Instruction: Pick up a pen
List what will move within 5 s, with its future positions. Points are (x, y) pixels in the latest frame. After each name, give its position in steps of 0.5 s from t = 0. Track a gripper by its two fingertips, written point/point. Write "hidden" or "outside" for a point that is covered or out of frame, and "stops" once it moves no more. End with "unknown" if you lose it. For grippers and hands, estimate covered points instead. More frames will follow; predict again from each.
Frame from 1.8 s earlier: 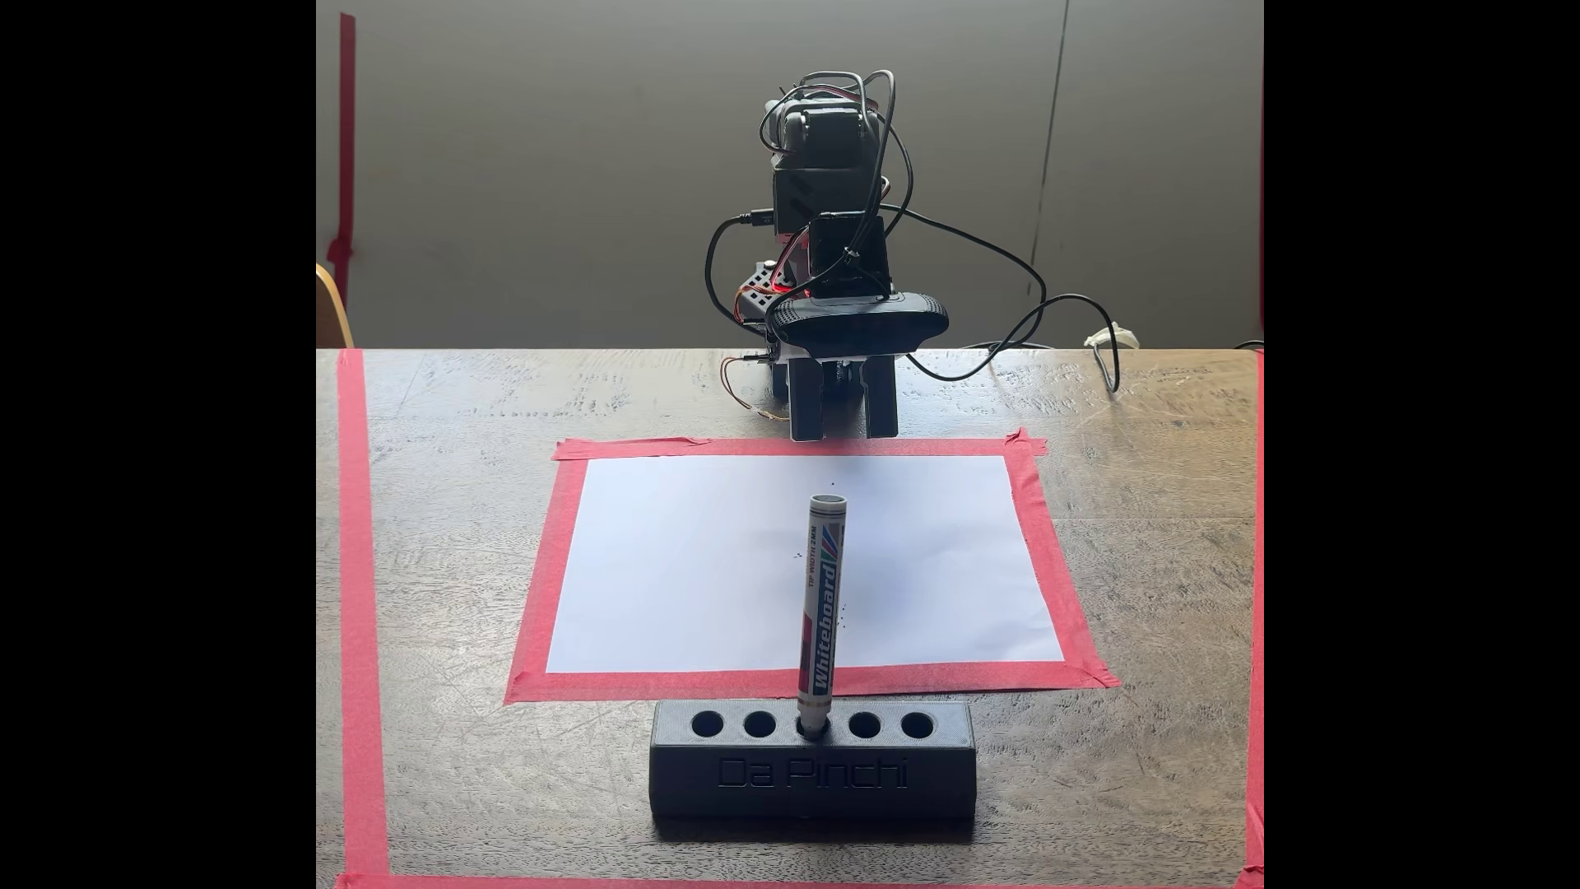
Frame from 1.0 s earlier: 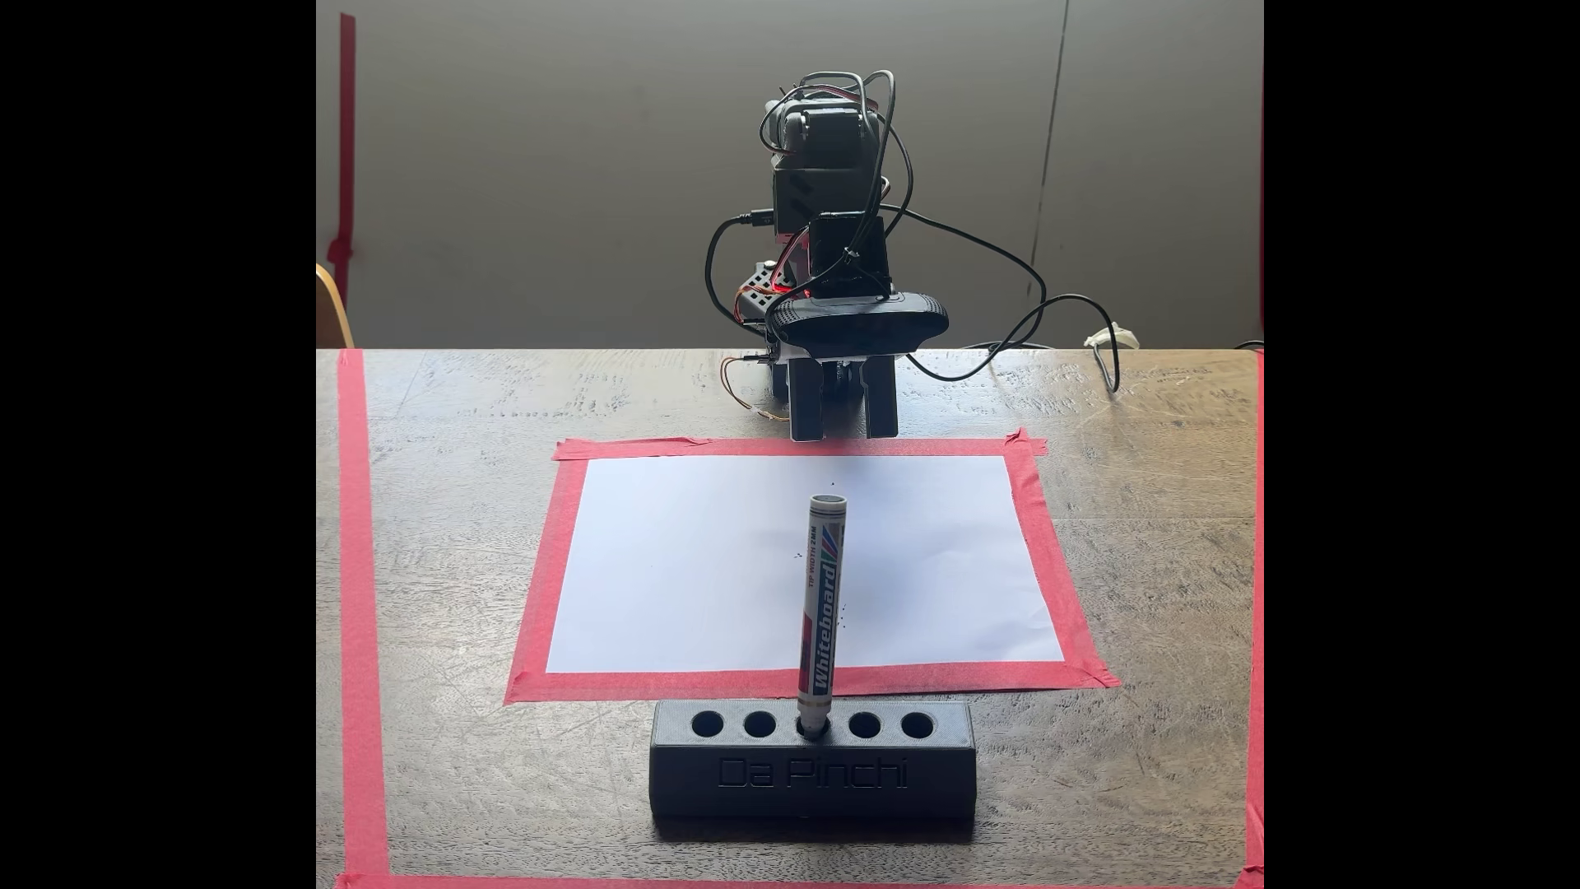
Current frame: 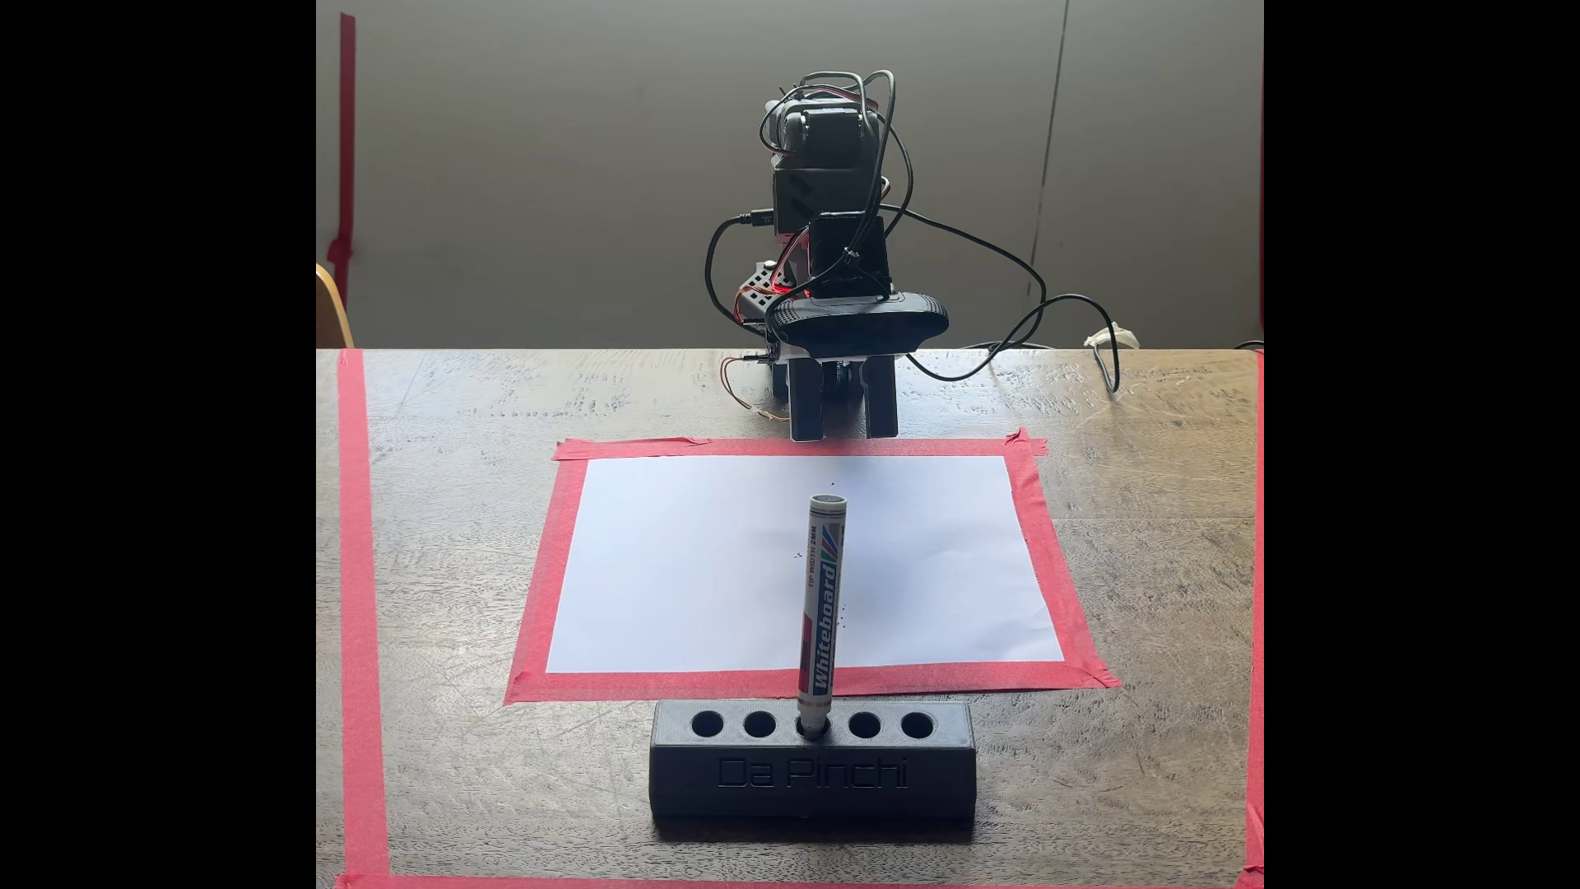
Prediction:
black robot gripper: (807, 437)/(881, 435) (807, 437)/(881, 435) (807, 437)/(881, 435) (807, 437)/(881, 435) (804, 437)/(878, 435) (787, 356)/(873, 358) (800, 383)/(899, 384) (805, 440)/(905, 440) (805, 496)/(904, 496) (795, 526)/(894, 526) (781, 526)/(880, 527)

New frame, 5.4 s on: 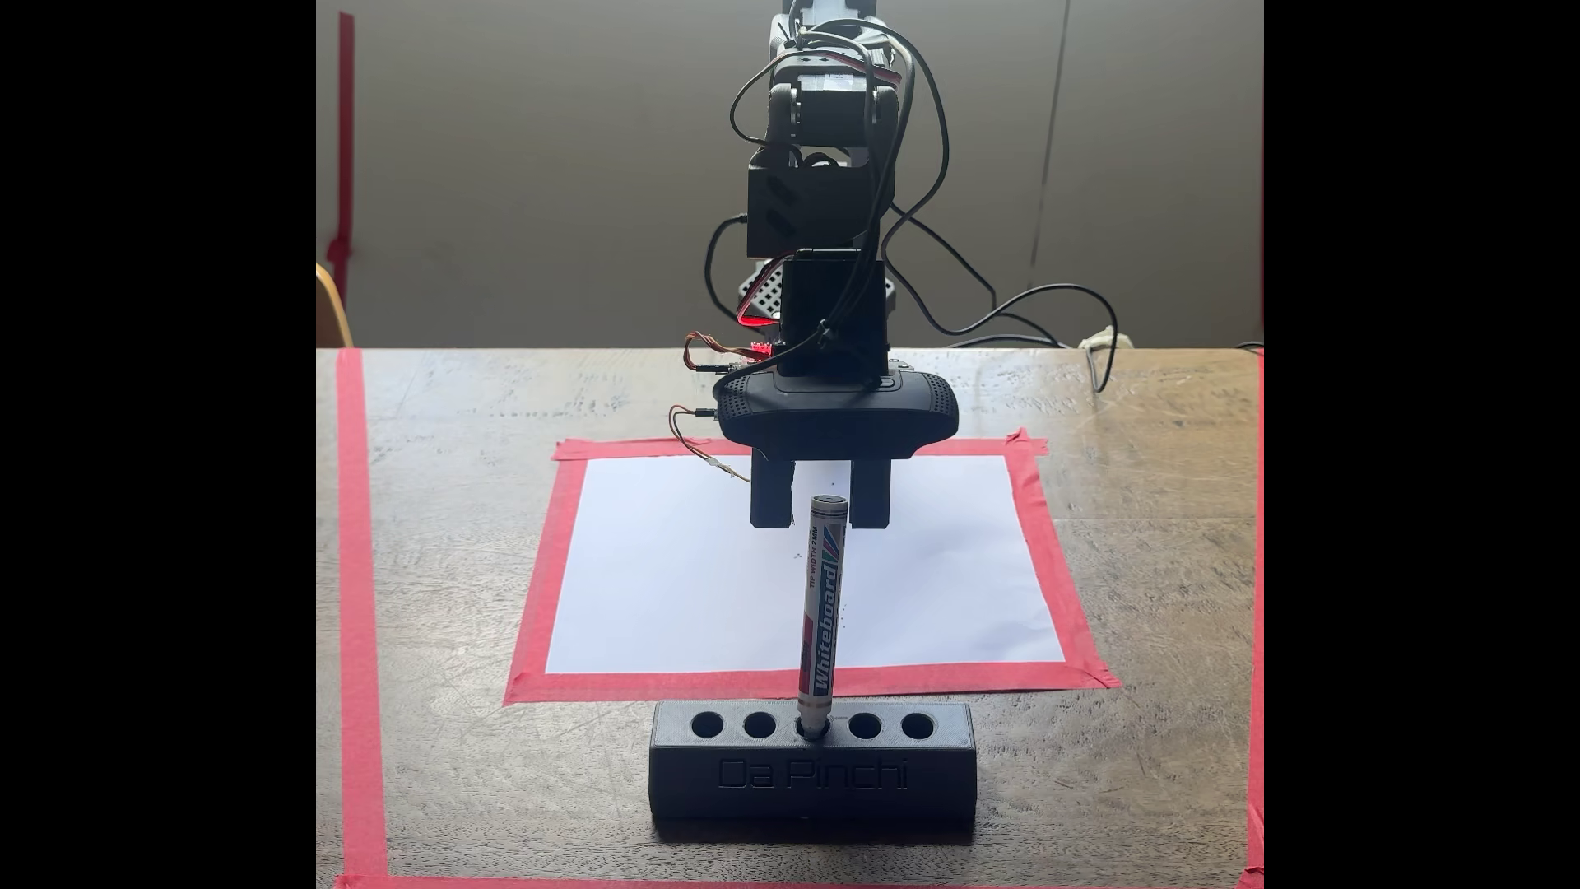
whiteboard marker pen: (820, 627) (820, 627) (820, 627) (822, 627) (825, 627) (823, 627) (820, 627) (820, 627) (810, 561) (797, 479) (787, 413)
black robot gripper: (770, 524)/(869, 526) (776, 531)/(874, 533) (780, 541)/(876, 541) (787, 539)/(876, 539) (793, 541)/(872, 541) (793, 541)/(864, 543) (791, 541)/(860, 543) (790, 541)/(859, 543) (780, 487)/(847, 489) (768, 419)/(832, 420) (758, 366)/(820, 366)

